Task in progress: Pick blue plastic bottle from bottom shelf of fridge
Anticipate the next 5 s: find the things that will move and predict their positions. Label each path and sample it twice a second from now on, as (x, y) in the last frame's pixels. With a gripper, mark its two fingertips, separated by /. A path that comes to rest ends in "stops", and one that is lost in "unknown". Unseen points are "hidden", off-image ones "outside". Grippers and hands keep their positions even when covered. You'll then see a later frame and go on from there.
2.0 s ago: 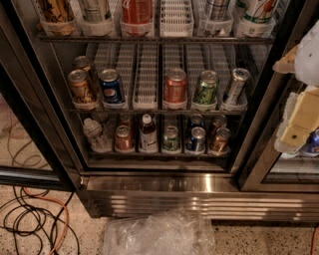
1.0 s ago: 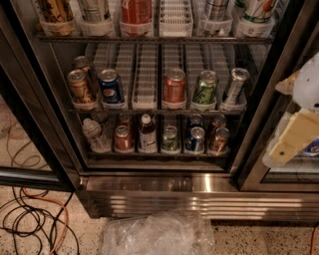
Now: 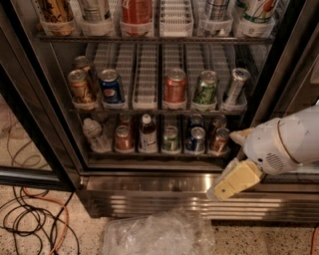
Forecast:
robot gripper with yellow fingers: (209, 196)/(230, 135) (205, 205)/(236, 145) (191, 216)/(229, 169) (178, 220)/(219, 181) (169, 214)/(208, 174) (160, 209)/(197, 168) (156, 209)/(192, 168) (150, 209)/(190, 168) (142, 200)/(182, 163) (144, 196)/(176, 167) (146, 193)/(170, 171)

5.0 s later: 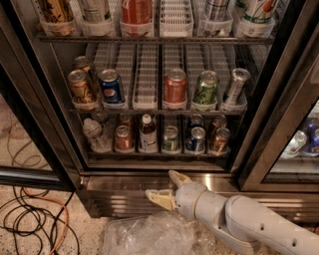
robot gripper with yellow fingers: (146, 193)/(170, 171) (135, 190)/(168, 159) (130, 180)/(168, 145) (129, 176)/(163, 146) (122, 180)/(156, 152) (115, 183)/(151, 152) (115, 178)/(151, 148) (116, 179)/(153, 150) (119, 174)/(157, 144) (122, 169)/(159, 138) (122, 165)/(158, 134)

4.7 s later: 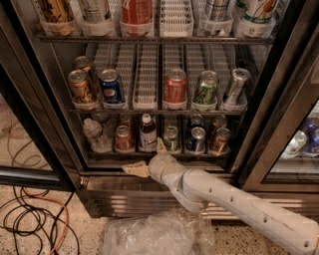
plastic bottle with white cap and blue label: (148, 133) (148, 133) (144, 131) (141, 129) (141, 129) (142, 129) (142, 134) (142, 137) stops
red soda can: (124, 138) (124, 138) (124, 138) (124, 138) (123, 134) (123, 132) (122, 136) (121, 139) stops
dark drink bottle with white cap: (149, 122) (149, 122) (148, 121) (146, 120) (145, 119) (142, 119) (138, 121) (135, 122) stops
robot gripper with yellow fingers: (123, 168)/(159, 138) (121, 163)/(158, 133) (118, 153)/(156, 123) (116, 144)/(153, 114) (123, 139)/(151, 116) (129, 135)/(150, 119) (129, 138)/(148, 123) (129, 141)/(146, 126) stops

